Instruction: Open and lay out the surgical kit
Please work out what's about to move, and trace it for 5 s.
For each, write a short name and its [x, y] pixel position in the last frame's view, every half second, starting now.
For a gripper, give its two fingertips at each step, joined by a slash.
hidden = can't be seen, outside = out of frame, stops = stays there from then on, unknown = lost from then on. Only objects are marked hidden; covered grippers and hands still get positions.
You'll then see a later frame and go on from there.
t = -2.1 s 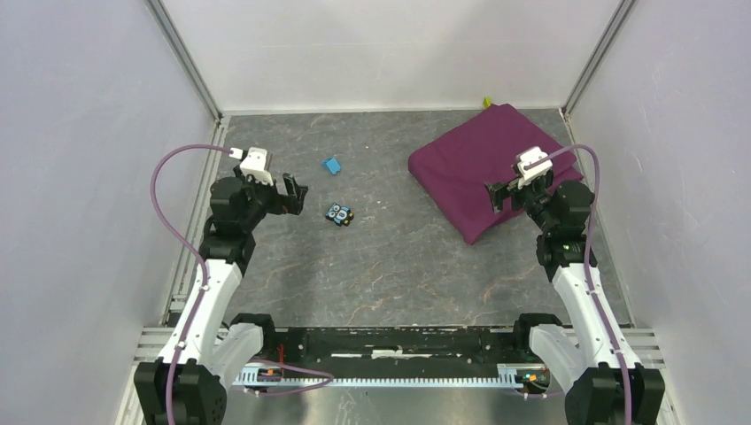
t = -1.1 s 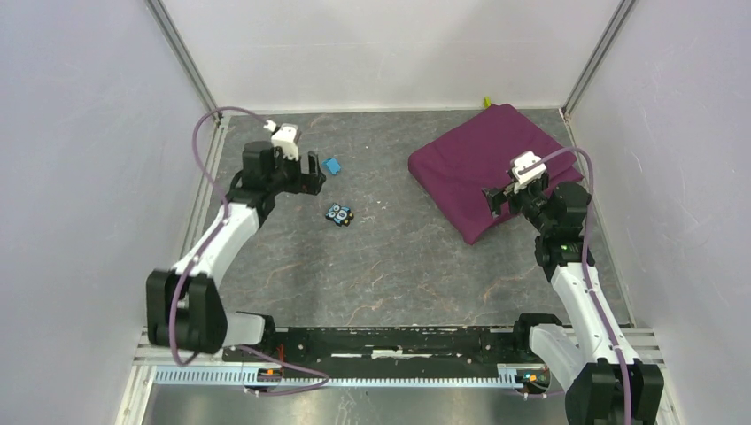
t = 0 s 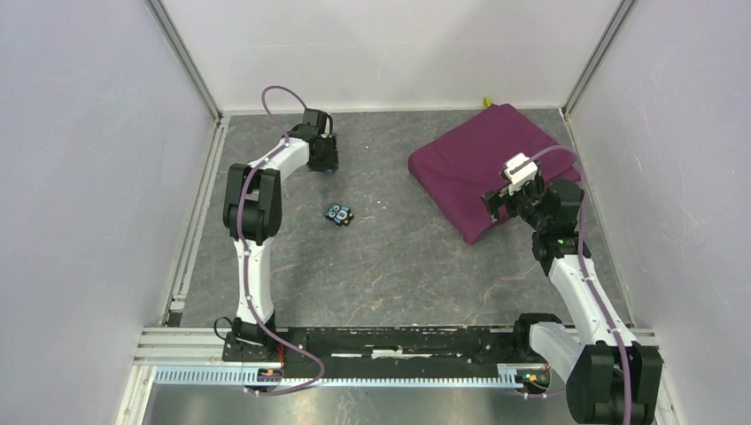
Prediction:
small blue block: [332, 166] [324, 143] [323, 137] [323, 137] [323, 137] [323, 137] [323, 137] [323, 137] [323, 137] [323, 137] hidden
black and blue owl toy: [339, 215] [339, 215] [339, 215] [339, 215] [339, 215] [324, 185] [308, 154] [297, 141] hidden hidden hidden
robot's left gripper: [322, 169]/[336, 168] [311, 140]/[329, 136] [306, 166]/[333, 164] [325, 206]/[350, 214] [328, 210]/[353, 220] [319, 196]/[340, 203] [290, 148]/[312, 147] [284, 142]/[304, 138] [275, 136]/[300, 129] [271, 125]/[300, 121] [317, 164]/[344, 169]

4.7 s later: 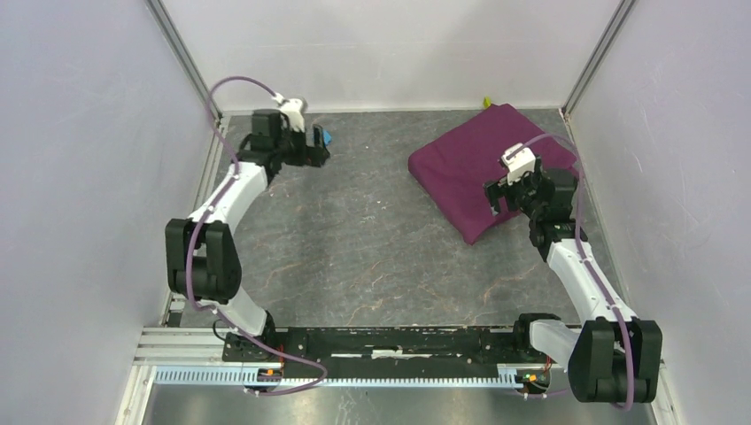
robot's left gripper: [300, 151]/[328, 154] [320, 155]/[346, 156] [323, 145]/[347, 140] [320, 142]/[343, 135] [301, 151]/[326, 144] [287, 145]/[310, 135] [290, 138]/[311, 125] [294, 155]/[311, 144] [299, 135]/[312, 125] [301, 159]/[322, 146] [359, 184]/[381, 185]

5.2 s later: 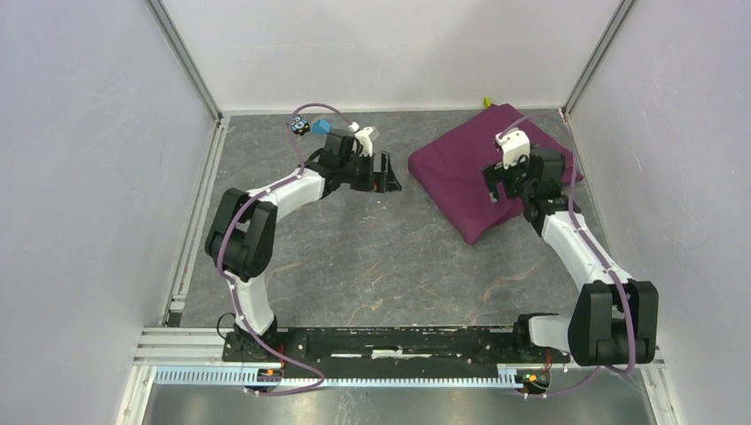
purple surgical kit wrap: [490, 170] [490, 170] [491, 170] [493, 170] [493, 170] [491, 171] [464, 178] [446, 182] [440, 182] [401, 164] [394, 160]
robot's left gripper: [379, 186]/[401, 188] [410, 193]/[434, 192] [422, 196]/[445, 193] [434, 197]/[454, 192] [440, 198]/[454, 194] [430, 194]/[442, 191] [396, 177]/[405, 175] [383, 175]/[390, 173] [375, 177]/[381, 175] [339, 166]/[345, 163] [336, 162]/[341, 160]
robot's right gripper: [491, 182]/[521, 169] [527, 161]/[560, 164] [549, 162]/[579, 174] [543, 171]/[572, 183] [545, 174]/[573, 187] [548, 172]/[577, 184] [541, 172]/[569, 181] [501, 181]/[525, 185] [475, 180]/[496, 181] [436, 163]/[454, 161] [431, 155]/[450, 152]

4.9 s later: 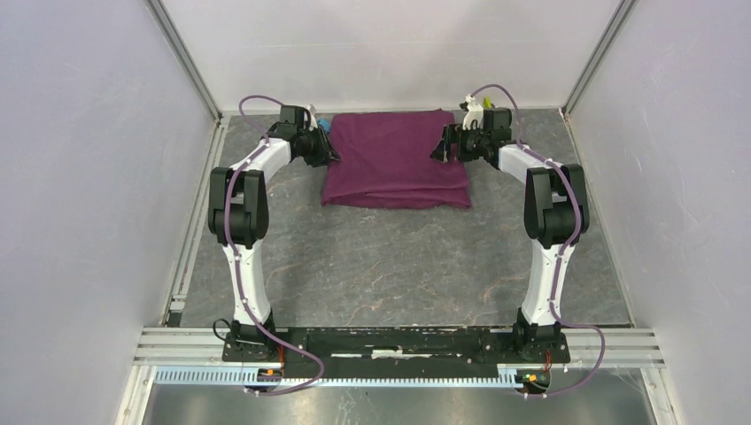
robot's left gripper: [336, 162]/[341, 160] [337, 162]/[343, 159] [342, 160]/[347, 158] [343, 160]/[349, 158] [345, 164]/[350, 162] [336, 162]/[356, 158] [404, 158]/[427, 176] [405, 158]/[427, 178] [337, 149]/[365, 156] [342, 153]/[370, 158] [335, 168]/[361, 164]
robot's right gripper: [431, 156]/[450, 153] [431, 156]/[451, 152] [435, 155]/[455, 151] [445, 152]/[465, 149] [456, 143]/[476, 138] [471, 162]/[493, 152] [507, 189]/[537, 179] [496, 208]/[523, 198] [468, 164]/[492, 156] [456, 170]/[477, 168] [443, 172]/[462, 170]

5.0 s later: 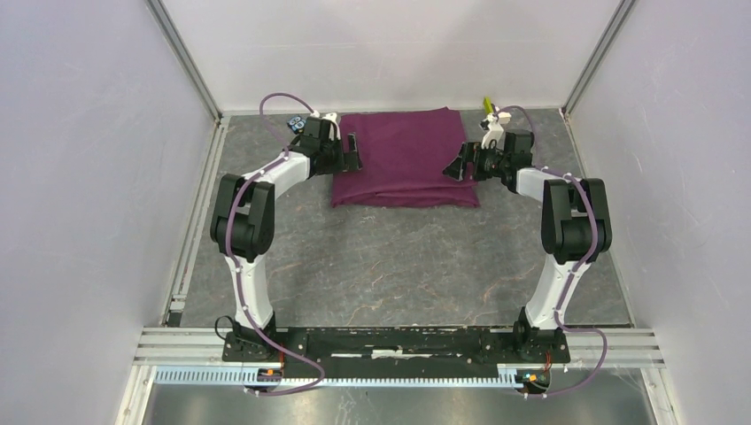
robot's left gripper: [336, 169]/[362, 166] [342, 175]/[365, 171] [343, 178]/[366, 174] [342, 178]/[367, 174] [345, 154]/[372, 160] [440, 149]/[460, 175] [453, 174]/[468, 198] [457, 177]/[467, 193] [463, 184]/[463, 185] [451, 153]/[451, 153] [327, 130]/[327, 130]
robot's right gripper: [443, 172]/[461, 170] [440, 177]/[458, 173] [440, 179]/[459, 175] [440, 181]/[459, 175] [480, 156]/[503, 150] [509, 192]/[538, 186] [517, 207]/[544, 204] [517, 210]/[543, 207] stops

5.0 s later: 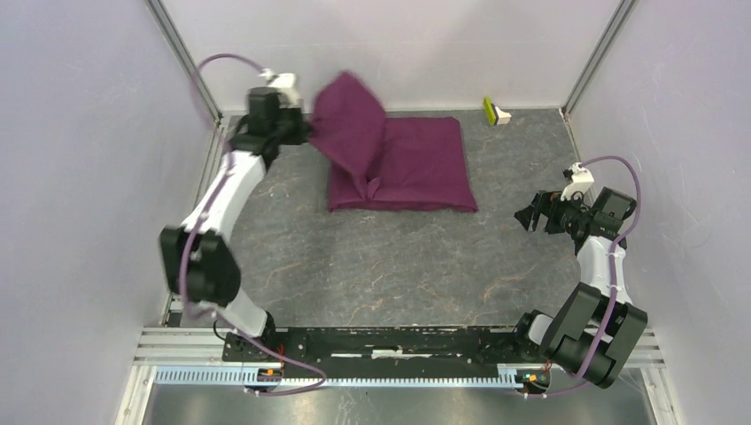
purple surgical kit wrap: [391, 153] [346, 170] [337, 174] [337, 174] [337, 174] [337, 174] [341, 173] [368, 172] [387, 176] stops
robot's left gripper: [310, 129]/[310, 129] [181, 208]/[194, 202] [171, 201]/[202, 187] [203, 181]/[235, 172] [210, 185]/[241, 176] [211, 186]/[242, 177] [214, 187]/[243, 178] [215, 176]/[245, 168] [221, 177]/[250, 170] [241, 176]/[270, 173] [253, 168]/[281, 166]
robot's right gripper: [516, 213]/[542, 210] [515, 215]/[540, 212] [470, 201]/[494, 182] [381, 188]/[397, 166] [365, 194]/[382, 180] [365, 187]/[368, 184] [409, 144]/[409, 144] [569, 169]/[569, 169] [581, 196]/[618, 195] [499, 164]/[527, 149] [475, 146]/[497, 129]

